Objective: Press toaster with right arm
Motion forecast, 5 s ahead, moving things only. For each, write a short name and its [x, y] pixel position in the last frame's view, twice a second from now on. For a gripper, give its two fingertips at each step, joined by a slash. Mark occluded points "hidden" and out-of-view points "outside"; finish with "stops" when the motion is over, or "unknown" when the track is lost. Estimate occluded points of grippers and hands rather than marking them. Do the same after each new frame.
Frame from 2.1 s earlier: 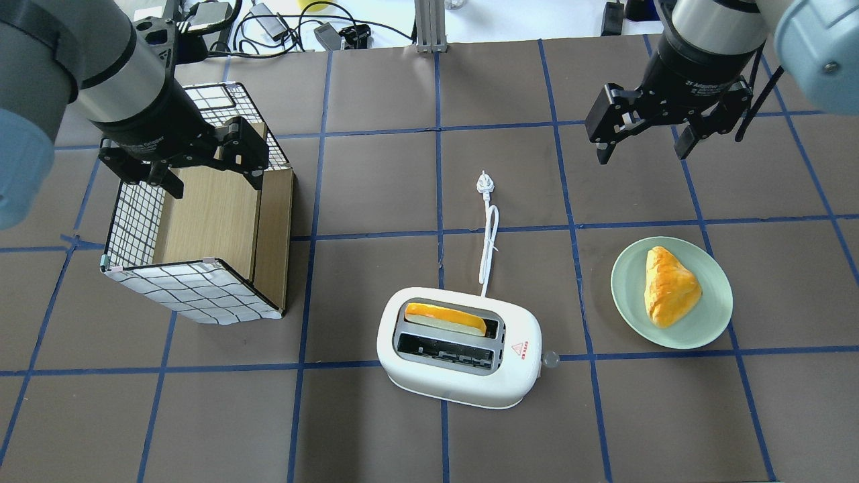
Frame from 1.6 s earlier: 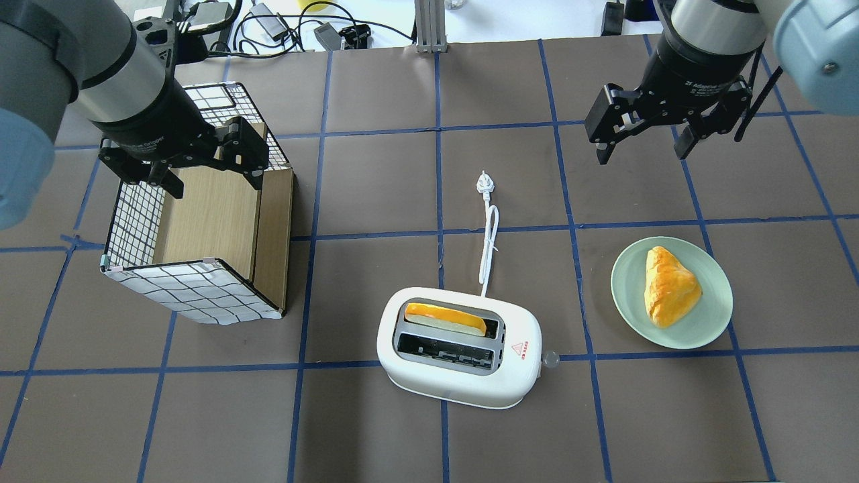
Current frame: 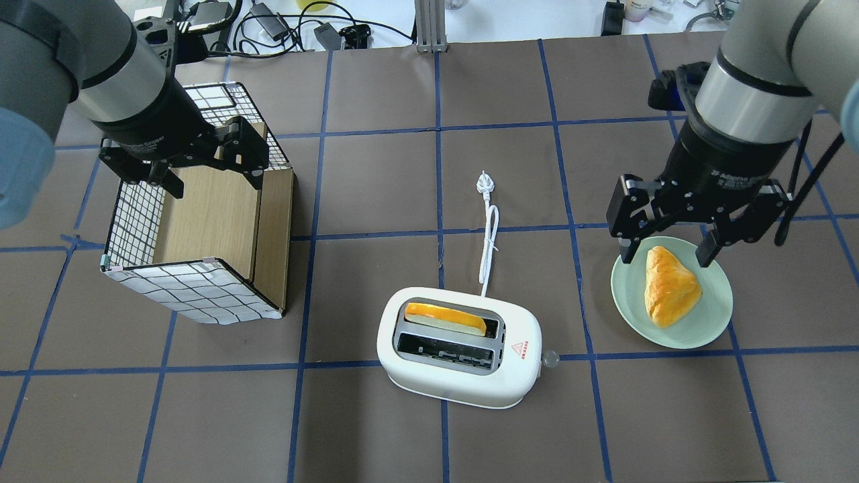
robot's right gripper: [631, 291]/[697, 295] [649, 342]/[656, 343] [615, 355]/[615, 355] [588, 356]/[588, 356] [579, 357]/[579, 357] [565, 365]/[565, 365] [561, 357]/[561, 357] [556, 354]/[556, 354] [553, 355]/[554, 355] stops

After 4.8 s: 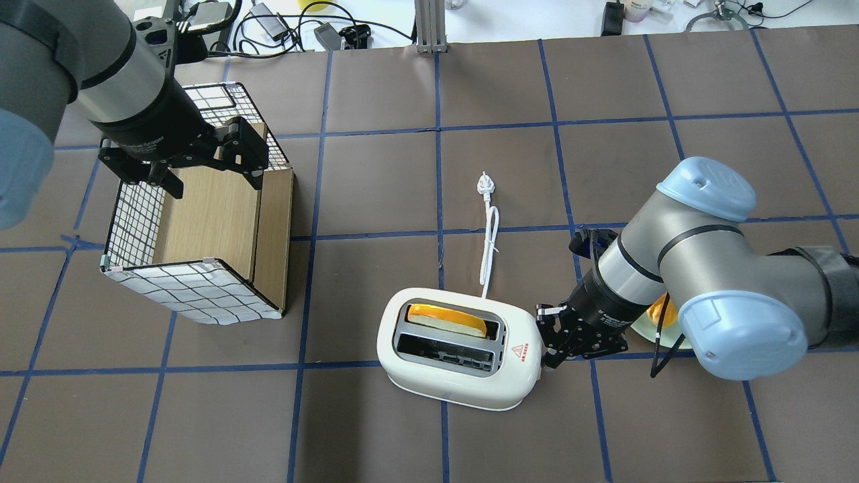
robot's right gripper: [550, 361]/[550, 361] [547, 358]/[547, 358] [545, 357]/[545, 357] [545, 358]/[545, 358] [561, 325]/[561, 325] [590, 256]/[590, 256] [606, 178]/[634, 182] [599, 130]/[672, 132] [609, 124]/[684, 117] stops

